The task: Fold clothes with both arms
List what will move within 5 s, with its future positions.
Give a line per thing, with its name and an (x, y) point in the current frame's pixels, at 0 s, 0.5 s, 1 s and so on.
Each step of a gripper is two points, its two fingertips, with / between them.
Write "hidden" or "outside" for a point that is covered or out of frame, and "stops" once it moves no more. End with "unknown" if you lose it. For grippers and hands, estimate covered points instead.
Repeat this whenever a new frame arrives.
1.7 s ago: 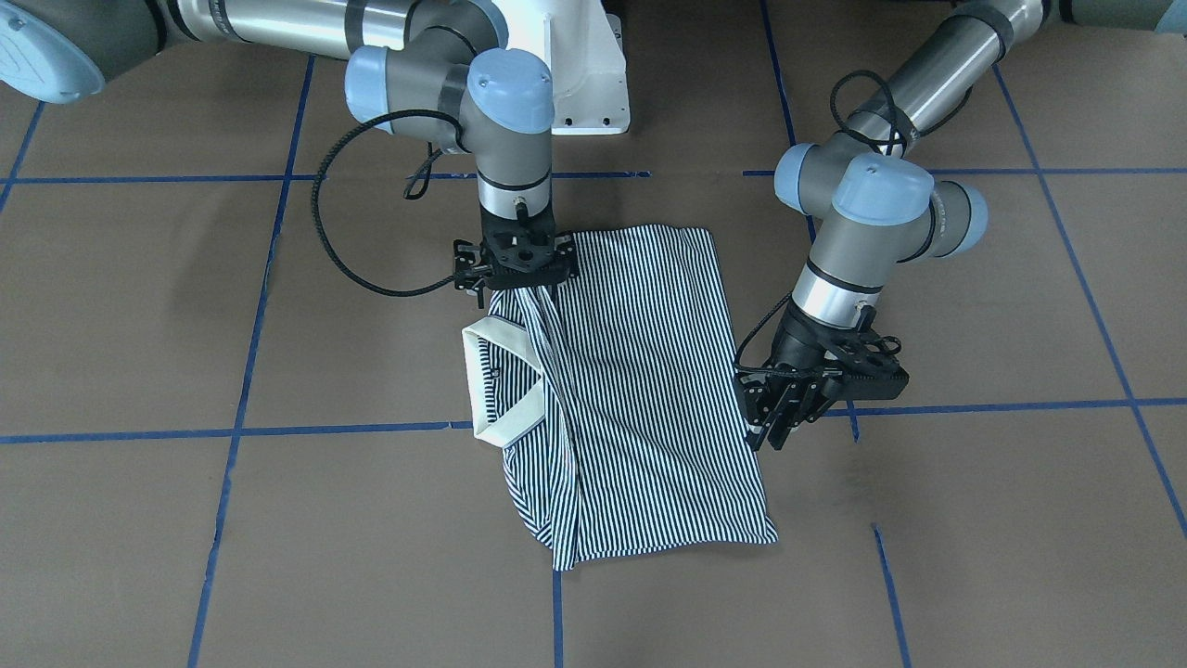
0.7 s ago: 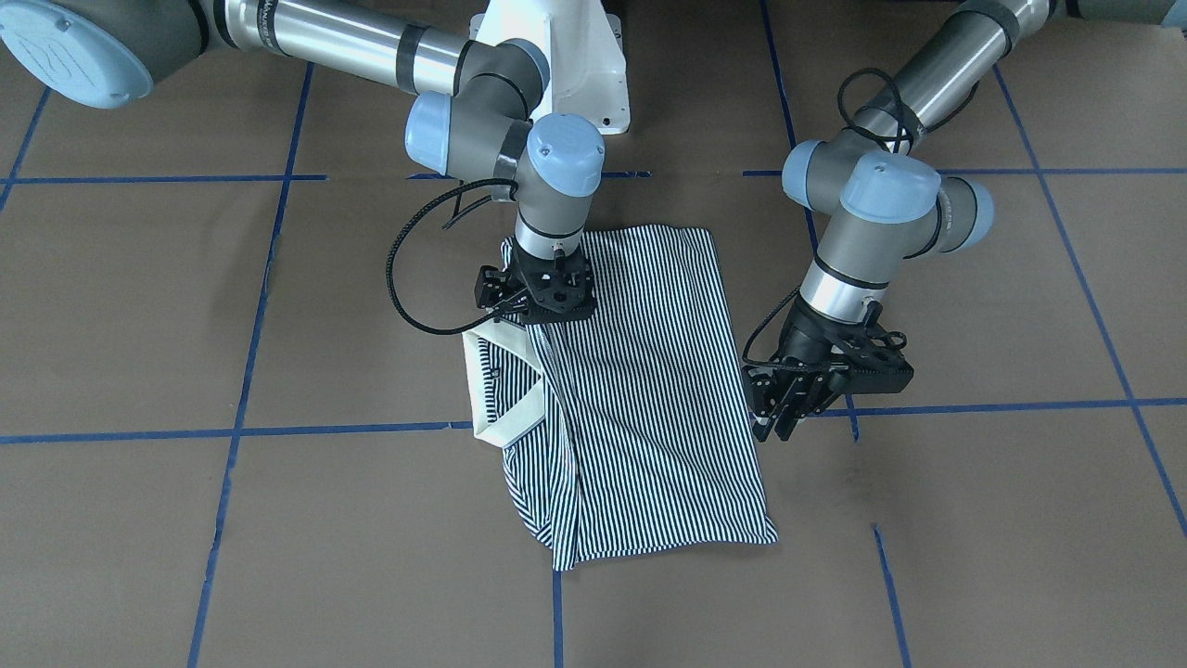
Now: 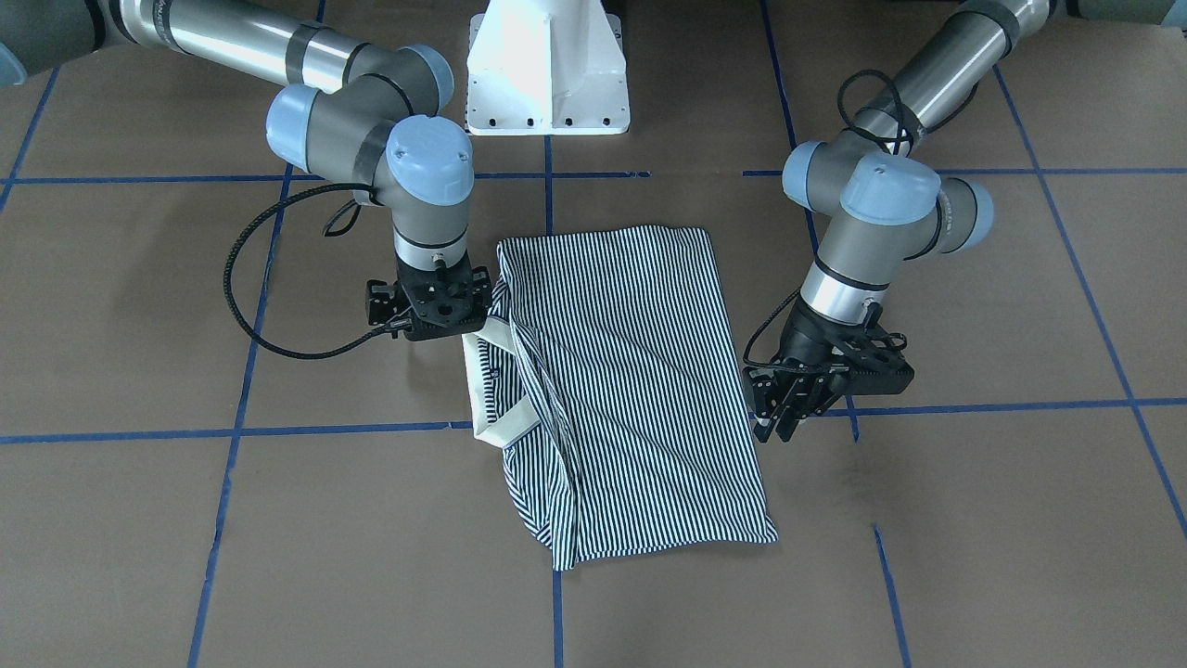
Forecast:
robot's left gripper: (780, 445)/(758, 446) (778, 444)/(757, 444) (780, 440)/(759, 441) (781, 439)/(759, 439) (781, 439)/(760, 439) (778, 435)/(756, 435) (780, 428)/(757, 428) (786, 419)/(762, 418) stops
robot's right gripper: (466, 322)/(401, 333) (497, 339)/(428, 350) (570, 381)/(502, 387) (565, 385)/(500, 390) (536, 395)/(471, 402) (485, 421)/(414, 430) (544, 437)/(471, 443) (570, 449)/(500, 455) (524, 481)/(453, 486) (538, 454)/(464, 449) (534, 327)/(486, 313)

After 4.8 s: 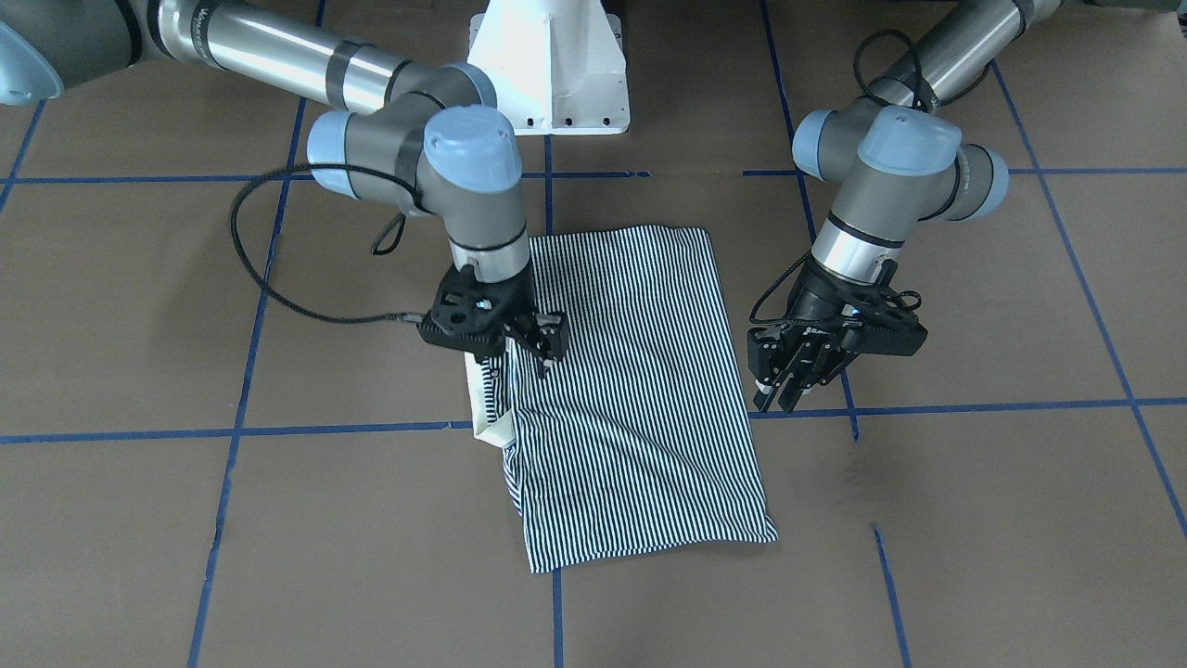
robot's left gripper: (782, 416)/(758, 415) (782, 416)/(758, 415) (783, 416)/(758, 415) (783, 416)/(758, 415) (784, 416)/(759, 415) (785, 417)/(759, 416) (786, 417)/(761, 416) (793, 416)/(768, 415) (799, 415)/(773, 415) (785, 404)/(761, 403) (704, 281)/(681, 280)
robot's right gripper: (545, 377)/(483, 364) (534, 281)/(490, 265) (537, 261)/(495, 243) (542, 261)/(502, 243) (537, 266)/(497, 248) (533, 267)/(500, 251) (529, 267)/(506, 256) (534, 266)/(514, 257) (536, 259)/(532, 257) (532, 249)/(529, 248) (513, 222)/(510, 221)

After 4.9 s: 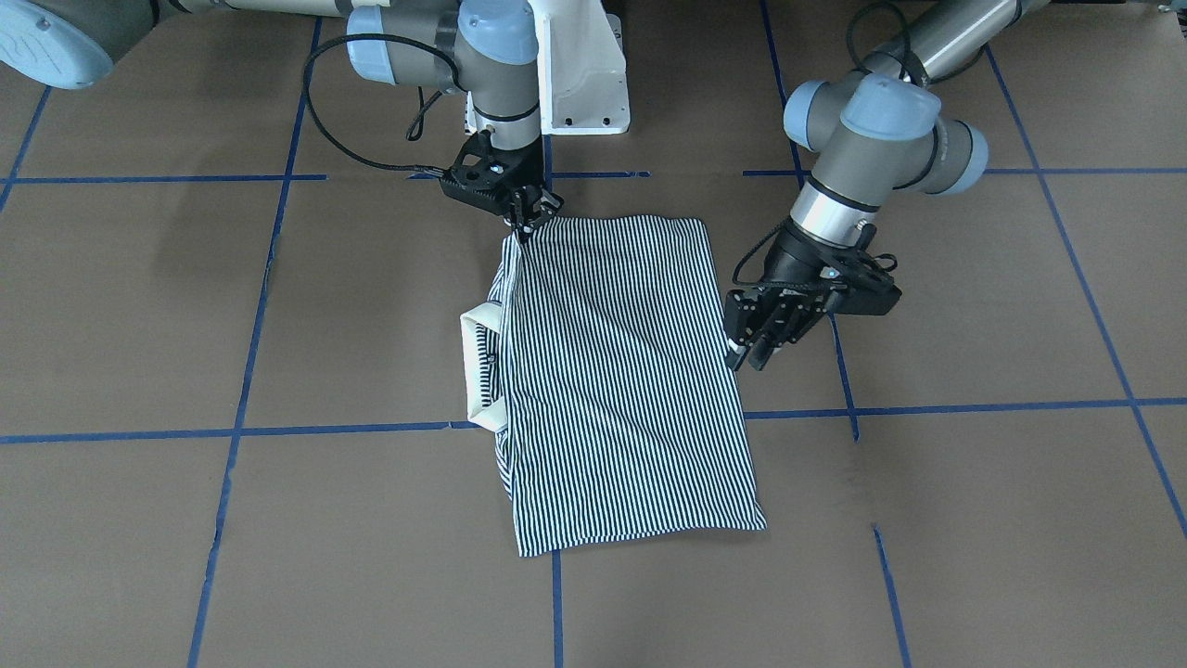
striped shirt with white collar: (616, 386) (610, 377) (605, 368) (603, 365) (603, 364) (595, 350) (573, 311) (558, 289) (557, 305) (557, 321) (557, 335)
robot's left gripper: (707, 295)/(685, 294) (694, 226)/(672, 229) (693, 217)/(669, 221) (690, 216)/(670, 220) (685, 218)/(673, 220) (670, 208)/(670, 208) (651, 169)/(651, 169) (620, 115)/(619, 115) (624, 141)/(623, 141) (646, 223)/(646, 223) (693, 368)/(691, 368)
robot's right gripper: (513, 223)/(510, 222) (510, 218)/(507, 217) (510, 218)/(507, 217) (510, 218)/(507, 216) (512, 216)/(509, 215) (508, 216)/(505, 215) (477, 196)/(474, 195) (465, 140)/(462, 139) (467, 190)/(464, 189) (493, 288)/(490, 287) (513, 412)/(505, 406)

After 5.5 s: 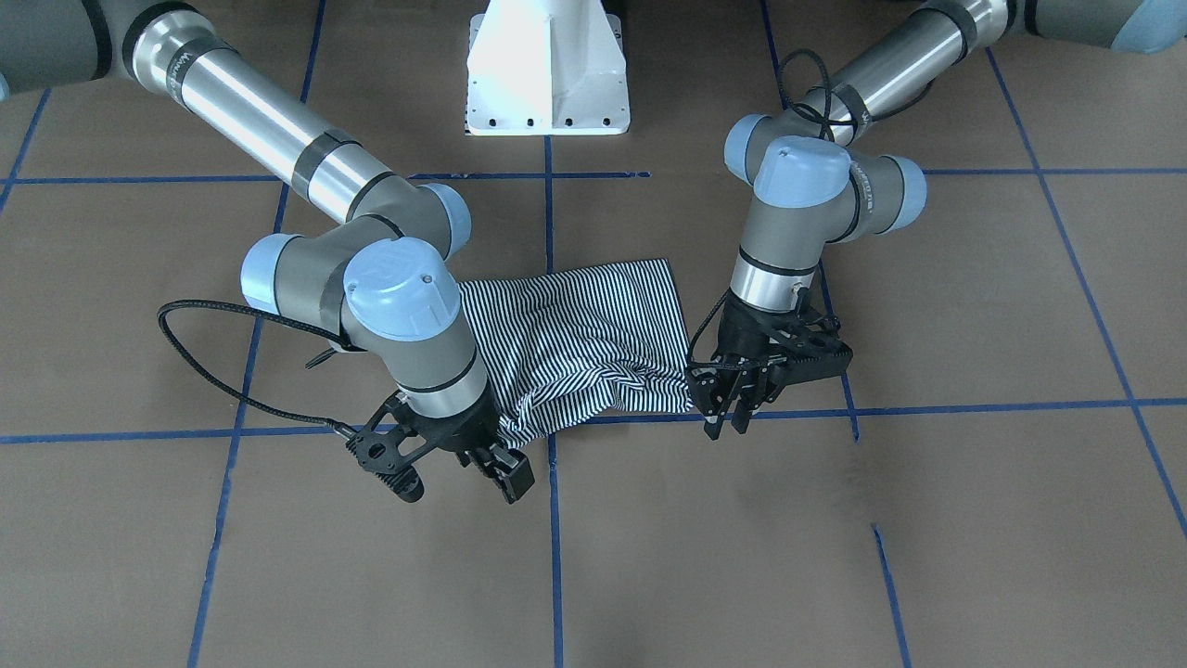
robot's left gripper: (734, 434)/(707, 439) (693, 397)/(675, 398) (605, 325)/(605, 325) (602, 351)/(601, 350) (634, 427)/(633, 427) (721, 493)/(720, 493) (872, 490)/(872, 490) (1056, 478)/(1055, 478) outside outside outside
robot's right gripper: (515, 498)/(467, 462) (455, 496)/(398, 464) (409, 486)/(350, 459) (408, 482)/(349, 455) (400, 478)/(343, 451) (388, 481)/(330, 453) (283, 491)/(223, 465) (182, 444)/(122, 427) outside outside outside

